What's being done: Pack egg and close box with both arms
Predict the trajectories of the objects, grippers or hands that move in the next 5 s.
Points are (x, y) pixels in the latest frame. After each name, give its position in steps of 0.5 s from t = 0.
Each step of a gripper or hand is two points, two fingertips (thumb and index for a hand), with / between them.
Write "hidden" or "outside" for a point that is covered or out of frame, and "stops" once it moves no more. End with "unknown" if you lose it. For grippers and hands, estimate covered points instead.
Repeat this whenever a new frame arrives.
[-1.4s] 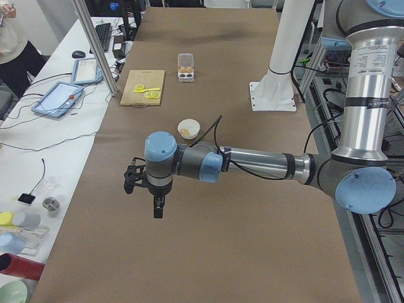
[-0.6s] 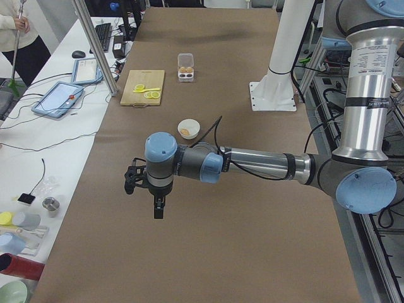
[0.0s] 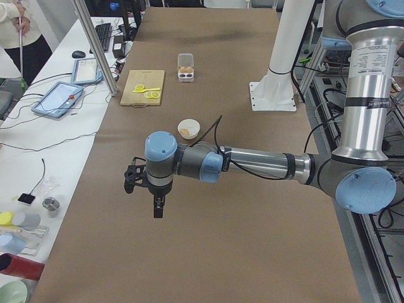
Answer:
hand on the left: (19, 20)/(22, 26) (17, 12)/(21, 17) (16, 4)/(19, 8) (15, 1)/(19, 3) (16, 1)/(20, 4) (17, 1)/(21, 5) (15, 7)/(20, 11) (10, 21)/(16, 24) (5, 34)/(11, 38) outside outside
hand on the right: (20, 8)/(20, 16) (20, 13)/(18, 21) (20, 17)/(17, 25) (20, 17)/(18, 24) (20, 10)/(22, 16) (21, 4)/(26, 9) (21, 1)/(28, 4) outside outside outside outside
robot's left gripper: (159, 215)/(161, 192) (159, 214)/(161, 192) (158, 214)/(161, 192) (156, 212)/(159, 190) (150, 198)/(153, 177) (150, 161)/(156, 143) (156, 149)/(160, 131) (161, 127)/(166, 112) (169, 118)/(174, 105) (179, 123)/(184, 112) (183, 128)/(186, 119)

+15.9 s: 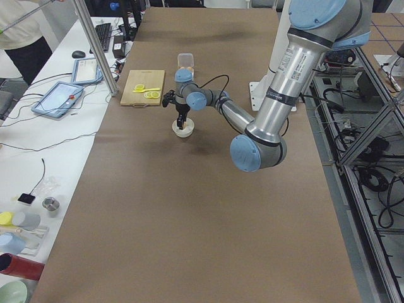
brown egg: (182, 125) (180, 112) (177, 100) (181, 86) (186, 72) (186, 67) (185, 65) (183, 70) (181, 73) hidden hidden
robot's left gripper: (181, 130)/(184, 122) (180, 126)/(183, 118) (176, 109)/(178, 101) (182, 90)/(181, 81) (185, 75)/(184, 66) (187, 72)/(187, 63) (187, 70)/(186, 62) (187, 72)/(186, 64) (187, 74)/(187, 67) (186, 72)/(185, 65) (178, 82)/(177, 69)

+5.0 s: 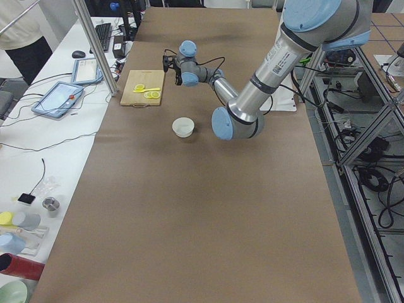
hand on the left: outside outside outside outside outside (11, 10)/(15, 14) (7, 19)/(10, 22) (3, 29)/(6, 31) (10, 21)/(12, 26) (19, 10)/(22, 16) (17, 16)/(15, 23)
hand on the right: outside outside outside outside outside (13, 1)/(15, 3) outside outside outside (34, 25)/(39, 33) (29, 24)/(26, 28)
robot's left gripper: (178, 83)/(177, 69) (166, 86)/(165, 72) (154, 94)/(153, 77) (151, 101)/(151, 83) (148, 105)/(148, 88) (147, 106)/(147, 88) (146, 106)/(145, 89) (145, 106)/(145, 88) (139, 110)/(139, 91) (125, 137)/(130, 117) (137, 200)/(145, 178)
robot's right gripper: (196, 2)/outside (194, 12)/(195, 10) (190, 31)/(191, 30) (185, 46)/(185, 46) (185, 54)/(185, 54) (186, 60)/(186, 60) (184, 68)/(184, 68) (182, 67)/(183, 66) (176, 39)/(179, 37) (179, 17)/(179, 10) (192, 7)/(192, 2)

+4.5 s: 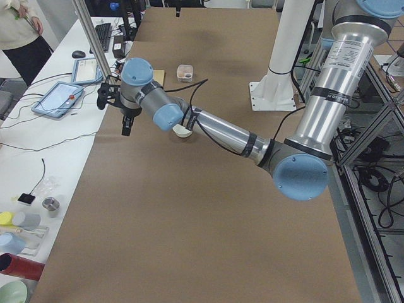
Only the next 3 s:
hand on the left: (20, 9)/(22, 16) (17, 16)/(16, 22) (16, 19)/(14, 25) (17, 20)/(16, 26) (16, 20)/(16, 25) (13, 17)/(14, 22) (9, 15)/(12, 20)
hand on the right: (35, 25)/(40, 33) (30, 24)/(27, 28) (27, 24)/(21, 27) (25, 24)/(20, 29) (24, 26)/(22, 31) (26, 29)/(27, 36) (29, 33)/(32, 40)
robot's left gripper: (126, 134)/(130, 114) (135, 196)/(143, 175) (159, 227)/(164, 203) (162, 229)/(165, 205) (160, 225)/(164, 201) stops
robot's right gripper: (178, 18)/(179, 12) (191, 8)/(191, 2) (202, 6)/(202, 0) (202, 6)/(202, 1) (201, 5)/(202, 1) (201, 3)/outside (200, 2)/outside

